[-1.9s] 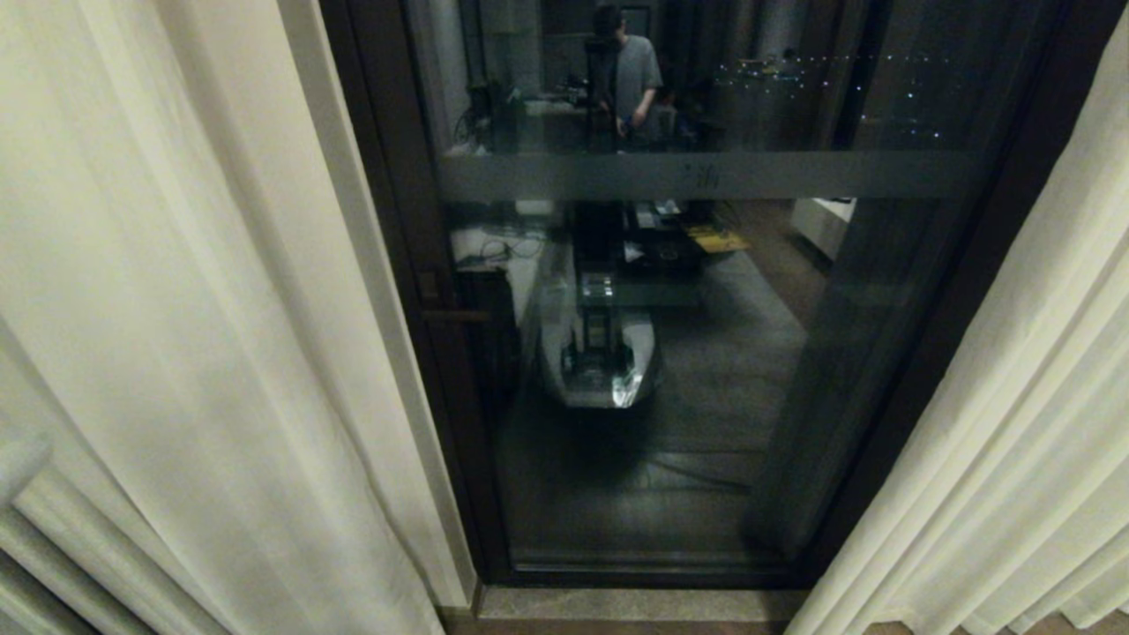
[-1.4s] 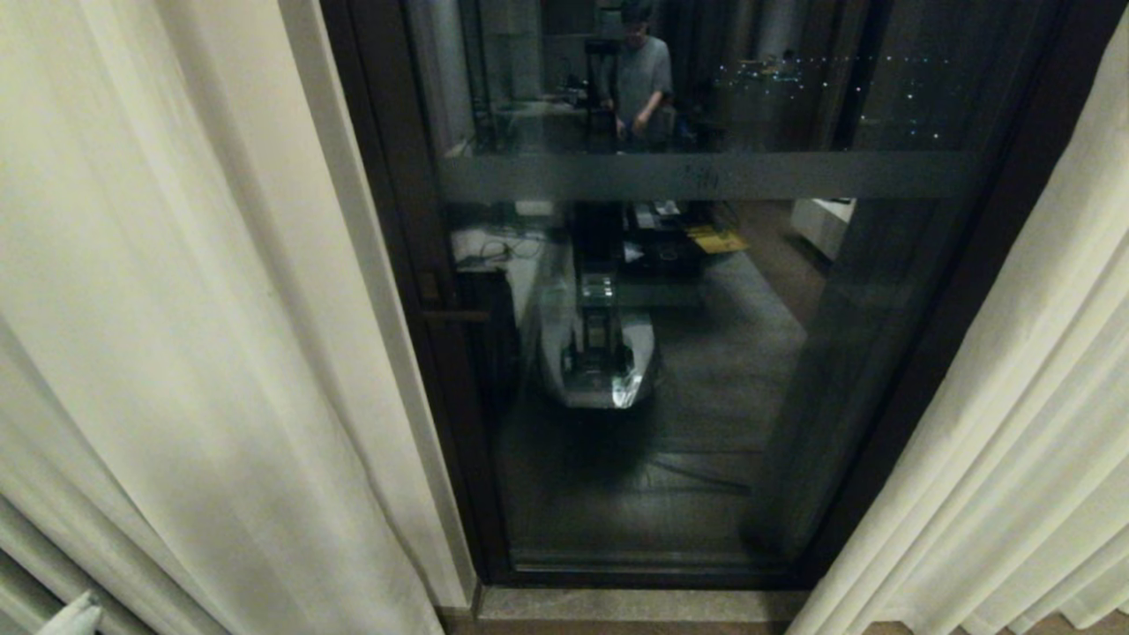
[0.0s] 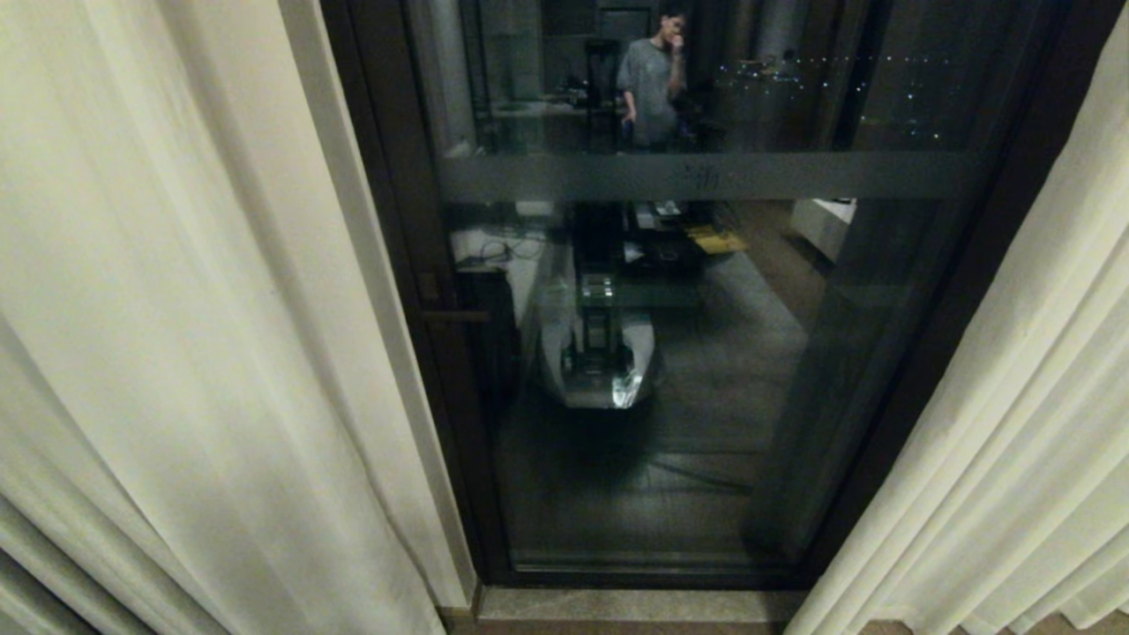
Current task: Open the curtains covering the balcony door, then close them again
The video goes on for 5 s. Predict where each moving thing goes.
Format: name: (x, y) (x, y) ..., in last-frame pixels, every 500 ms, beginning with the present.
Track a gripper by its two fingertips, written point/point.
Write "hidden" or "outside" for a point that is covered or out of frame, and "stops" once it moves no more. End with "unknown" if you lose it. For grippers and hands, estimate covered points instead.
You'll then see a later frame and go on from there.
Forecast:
white sheer curtain: (1020, 441) (1020, 441) (1020, 441) (995, 395) (970, 364) (944, 347) (919, 332) (891, 321) (875, 317) stops

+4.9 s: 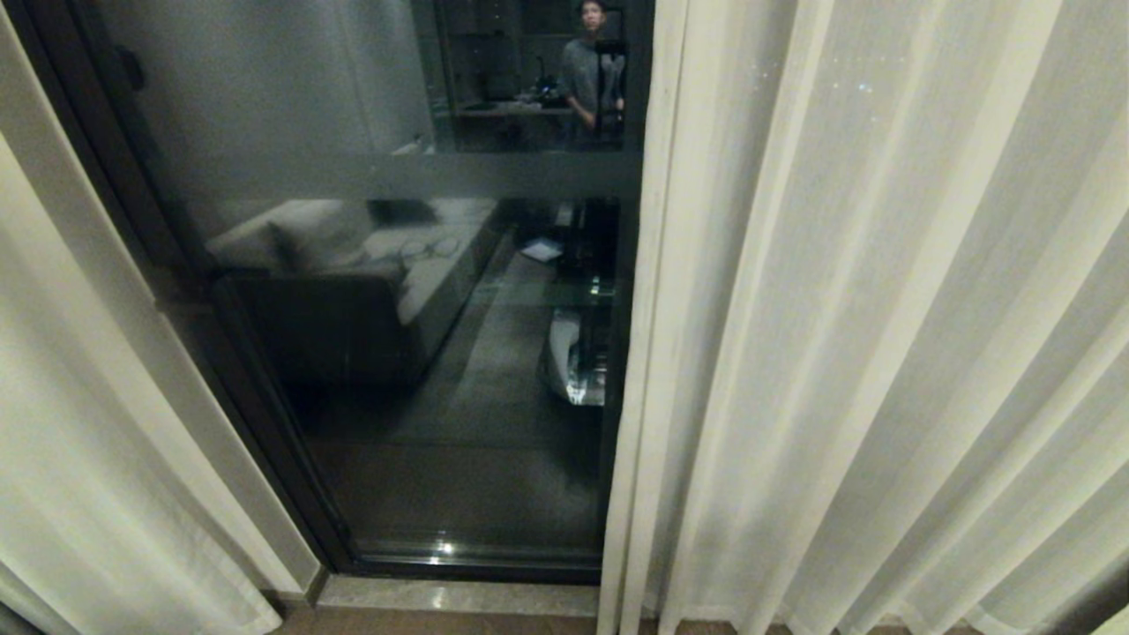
robot's right gripper: outside outside outside (879, 38)/(885, 35) (731, 120)/(768, 111) (650, 130)/(700, 122) (666, 126)/(733, 128) (640, 112)/(708, 123) (626, 124)/(694, 130) (640, 136)/(706, 141) (656, 140)/(693, 143)

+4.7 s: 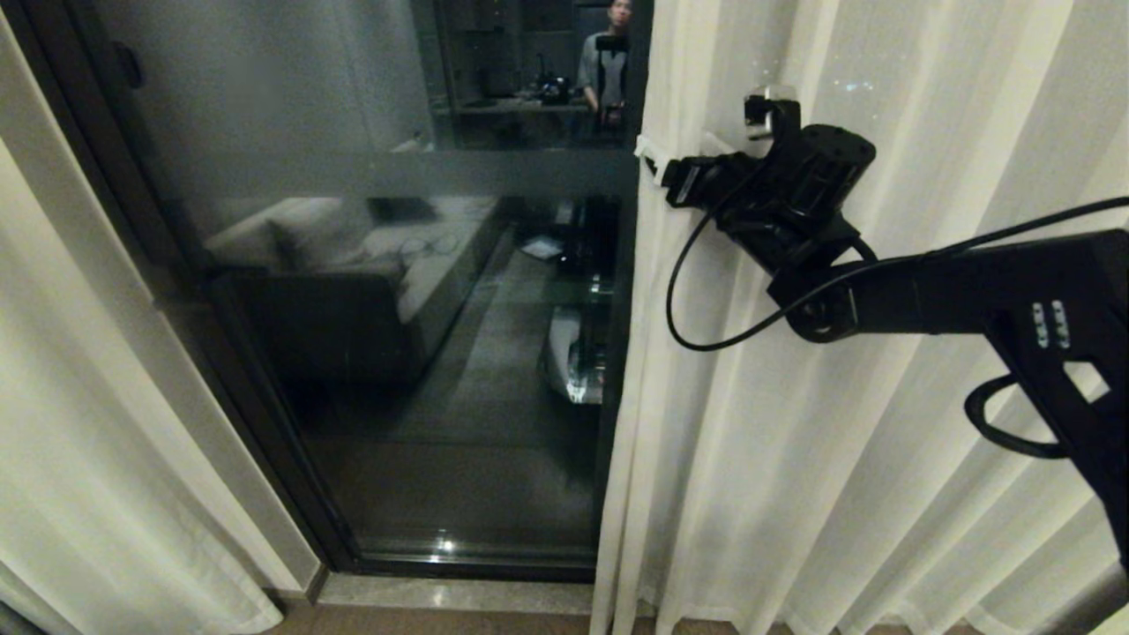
white sheer curtain: (877, 317) (883, 320) (903, 328) (928, 339) (949, 344) (963, 349) (963, 349) (962, 350) (964, 350) (960, 349) (951, 349)
robot's right gripper: (644, 139)/(703, 142) (683, 137)/(689, 138) (767, 109)/(769, 109) (855, 96)/(857, 96) (905, 109)/(907, 109) (960, 111)/(963, 111) (965, 107)/(968, 107) (964, 110)/(966, 110) (964, 118)/(966, 118) stops

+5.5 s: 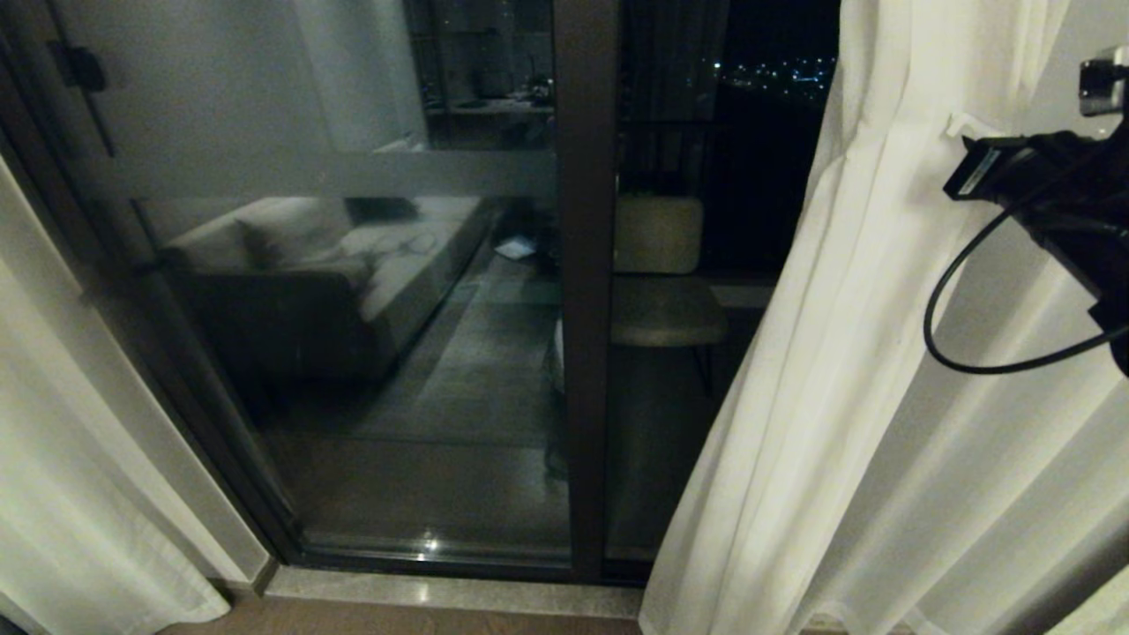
white sheer curtain: (942, 349) (910, 333) (876, 319) (849, 309) (837, 301) (815, 297) (806, 299) (822, 303) (836, 303) (875, 311) (922, 329)
robot's right gripper: (960, 126)/(962, 126) (960, 126)/(963, 126) (964, 124)/(967, 124) (987, 126)/(990, 126) (1007, 128)/(1010, 129) (1011, 129)/(1014, 129) (1014, 129)/(1017, 129) (1013, 130)/(1016, 130) (1032, 126)/(1035, 126) outside outside

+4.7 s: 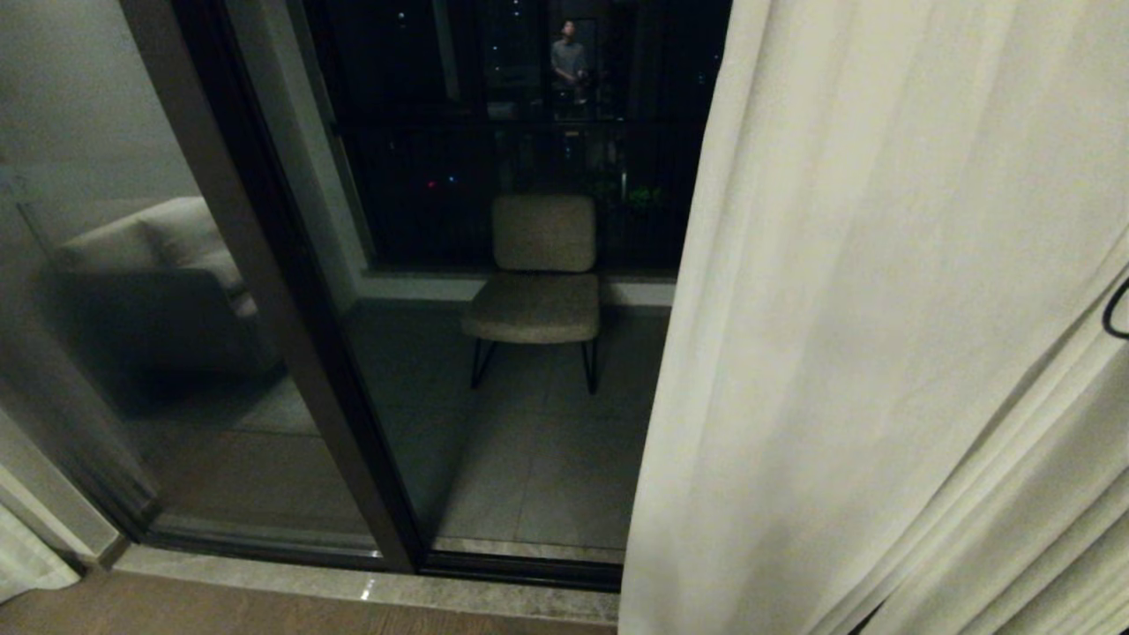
white sheer curtain: (889, 314) (937, 337) (970, 365) (983, 370) (997, 376) (969, 352) (942, 335) (946, 336) stops

